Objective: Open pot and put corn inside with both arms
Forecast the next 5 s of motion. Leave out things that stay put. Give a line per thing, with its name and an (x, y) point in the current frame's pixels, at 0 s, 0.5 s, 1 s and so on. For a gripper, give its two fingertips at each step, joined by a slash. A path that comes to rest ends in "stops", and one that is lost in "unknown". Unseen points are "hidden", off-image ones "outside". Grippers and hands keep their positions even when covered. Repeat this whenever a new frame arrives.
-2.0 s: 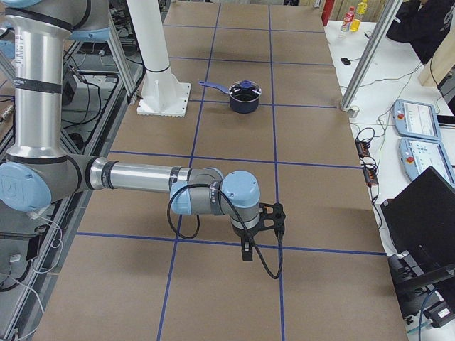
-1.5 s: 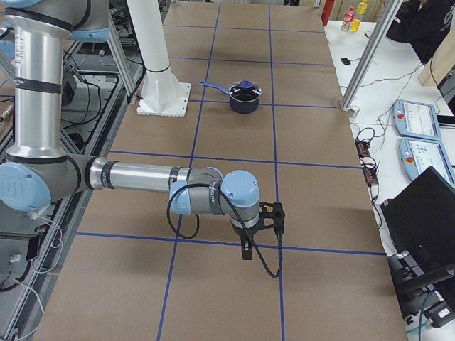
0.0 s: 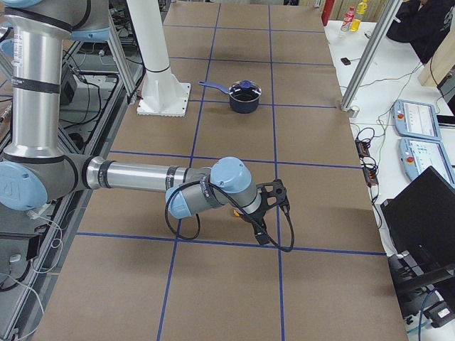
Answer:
robot's left gripper: outside (272, 3)/(268, 8) (267, 29)/(266, 33) (257, 48)/(257, 55) (242, 64)/(242, 72) (239, 75)/(238, 84) (240, 78)/(240, 88) (241, 81)/(241, 91) (246, 80)/(246, 91) stops
robot's right gripper: (260, 213)/(266, 238) (264, 201)/(270, 225) (269, 193)/(273, 216) (270, 192)/(274, 214) (269, 192)/(273, 215) stops

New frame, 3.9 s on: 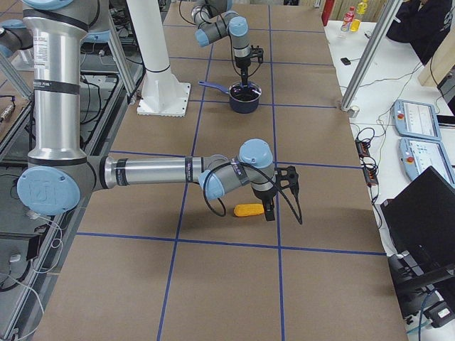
glass pot lid with blue knob: (245, 90) (245, 90) (245, 90) (245, 90) (244, 89) (243, 87) (251, 73) (258, 60) (262, 52) (260, 53) (259, 53)
robot's left gripper: (245, 80)/(245, 91) (247, 81)/(247, 91) (246, 82)/(246, 93) (246, 85)/(245, 93) (245, 86)/(245, 93) (243, 84)/(243, 91) (247, 72)/(247, 78) (258, 56)/(256, 62) (264, 46)/(261, 52) (262, 49)/(258, 54) (260, 52)/(257, 57)
robot's right gripper: (268, 194)/(272, 217) (268, 195)/(271, 217) (268, 195)/(271, 218) (268, 195)/(271, 218) (268, 196)/(271, 218) (268, 196)/(271, 218) (268, 196)/(271, 218) (267, 191)/(269, 213) (266, 183)/(268, 204) stops

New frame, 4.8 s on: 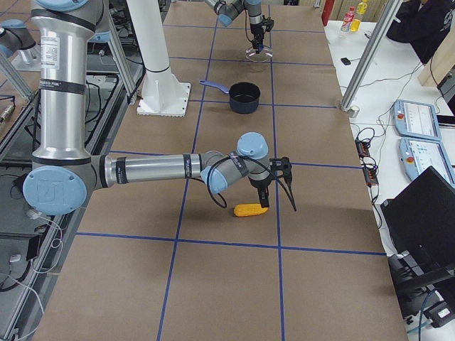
yellow corn cob: (250, 210) (250, 210) (250, 210) (250, 210) (250, 210) (250, 210) (250, 210) (251, 209) (252, 207) (254, 193) (258, 148)
robot's left gripper: (260, 50)/(257, 56) (259, 53)/(256, 58) (259, 49)/(256, 53) (259, 50)/(256, 54) (262, 48)/(257, 54) (271, 28)/(266, 34) (277, 1)/(270, 6) outside/(267, 1) outside/(267, 1) outside/(266, 2) outside
robot's right gripper: (263, 183)/(266, 204) (263, 184)/(265, 205) (262, 184)/(265, 206) (262, 184)/(265, 206) (262, 184)/(265, 206) (259, 185)/(262, 206) (254, 194)/(257, 213) (247, 201)/(250, 219) (246, 206)/(249, 220) (251, 195)/(253, 204) (262, 147)/(264, 155)

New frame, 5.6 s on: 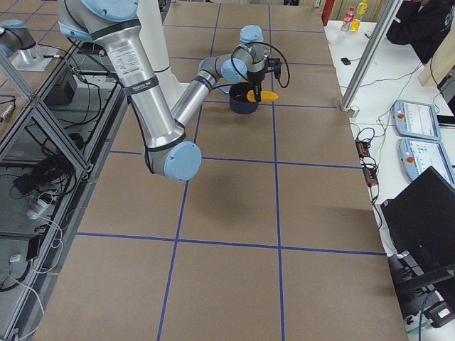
yellow corn cob: (262, 97) (254, 93) (246, 89) (246, 87) (244, 95) stops
robot's right gripper: (258, 95)/(258, 102) (245, 85)/(244, 91) (243, 88)/(243, 94) (243, 87)/(242, 92) (244, 84)/(243, 92) (248, 80)/(246, 92) (264, 95)/(264, 107) (277, 132)/(282, 148) (259, 186)/(267, 206) (240, 213)/(246, 236) (237, 220)/(242, 244)

